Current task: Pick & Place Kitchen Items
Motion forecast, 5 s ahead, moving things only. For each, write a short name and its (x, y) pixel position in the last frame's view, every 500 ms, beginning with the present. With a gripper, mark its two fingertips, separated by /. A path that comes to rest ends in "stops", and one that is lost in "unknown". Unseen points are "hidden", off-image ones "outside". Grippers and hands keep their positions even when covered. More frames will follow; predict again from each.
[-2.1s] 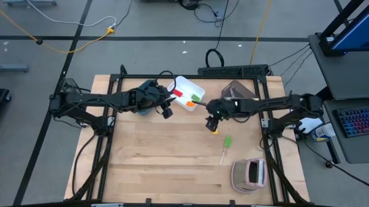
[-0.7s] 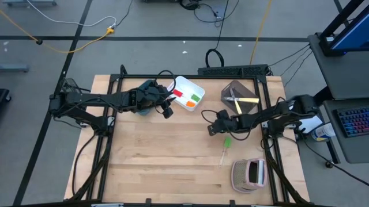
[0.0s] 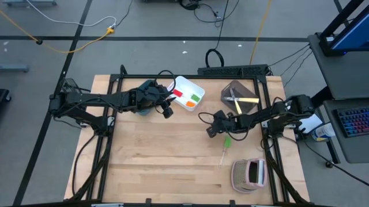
yellow silicone brush: hidden hidden hidden (201, 89) (193, 89) (190, 92) (190, 93) (196, 93) (201, 93) stops
white plastic basket: (186, 93) (186, 93) (186, 93) (186, 93) (186, 93) (186, 93) (186, 93) (191, 92) (196, 92) stops
robot's right gripper: (211, 124)/(214, 123) (213, 123)/(214, 123) (213, 112)/(213, 112) (203, 92)/(203, 91) (189, 91)/(190, 90) (194, 93)/(194, 92) (195, 93)/(195, 92) (194, 95)/(196, 92) (189, 96)/(192, 91) (196, 116)/(198, 110) (216, 137)/(214, 129)

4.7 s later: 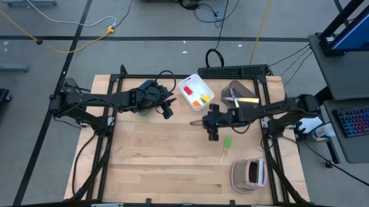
green silicone brush: (225, 148) (225, 148) (225, 148) (225, 148) (225, 148) (225, 148) hidden hidden hidden (201, 91) (202, 90)
robot's right gripper: (202, 126)/(202, 119) (225, 138)/(222, 131) (230, 146)/(225, 141) (231, 144)/(225, 140) (234, 144)/(232, 143) (229, 145)/(229, 144) (230, 150)/(229, 150) (216, 131)/(216, 130) (208, 105)/(208, 104) (204, 93)/(204, 92) (205, 94)/(205, 94)

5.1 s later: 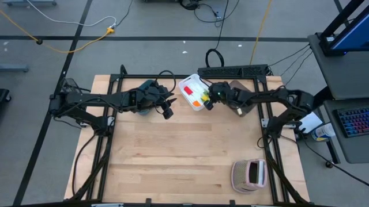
robot's left gripper: (174, 94)/(176, 98) (174, 94)/(176, 98) (174, 94)/(176, 98) (174, 94)/(176, 98) (174, 97)/(176, 102) (156, 100)/(158, 105) (148, 112)/(148, 117) (141, 113)/(141, 118) (138, 119)/(138, 124) (139, 127)/(137, 132) (141, 127)/(140, 132)
robot's right gripper: (207, 93)/(207, 93) (210, 93)/(211, 93) (207, 92)/(209, 90) (198, 99)/(199, 97) (196, 118)/(196, 116) (218, 133)/(217, 131) (239, 141)/(237, 139) (246, 145)/(244, 143) stops

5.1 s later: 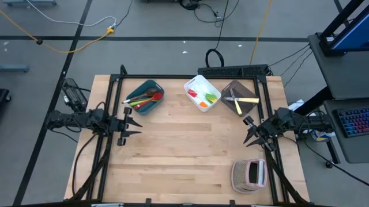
robot's right gripper: (249, 146)/(246, 143) (246, 147)/(244, 145) (245, 147)/(243, 144) (237, 136)/(236, 134) (236, 136)/(235, 134) (236, 136)/(235, 134) (231, 128)/(231, 126) (231, 123)/(231, 120) stops

